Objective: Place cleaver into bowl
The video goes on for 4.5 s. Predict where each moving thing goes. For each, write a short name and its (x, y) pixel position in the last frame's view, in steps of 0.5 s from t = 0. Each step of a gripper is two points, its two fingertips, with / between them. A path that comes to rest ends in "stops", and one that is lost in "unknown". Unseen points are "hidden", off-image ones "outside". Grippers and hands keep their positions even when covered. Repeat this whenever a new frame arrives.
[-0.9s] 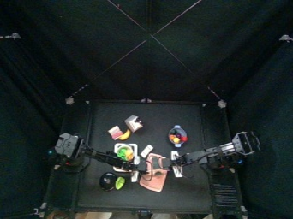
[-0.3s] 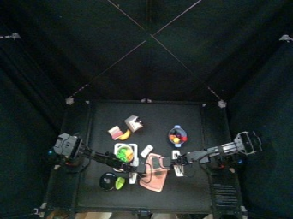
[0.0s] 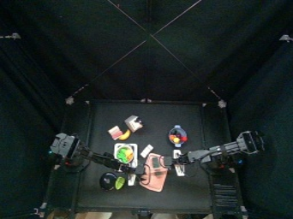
pink toy cleaver: (164, 169) (168, 165) (168, 160) (170, 146) (177, 138) (178, 136) (177, 136) stops
left gripper: (144, 179)/(146, 173) (141, 168)/(143, 160) (138, 153)/(138, 149) (134, 150)/(134, 147) stops
right gripper: (169, 169)/(169, 166) (174, 167)/(173, 164) (174, 163)/(175, 160) (174, 150)/(176, 148) (180, 143)/(182, 141) (181, 140)/(183, 138) (180, 140)/(182, 138) (179, 142)/(183, 138) stops

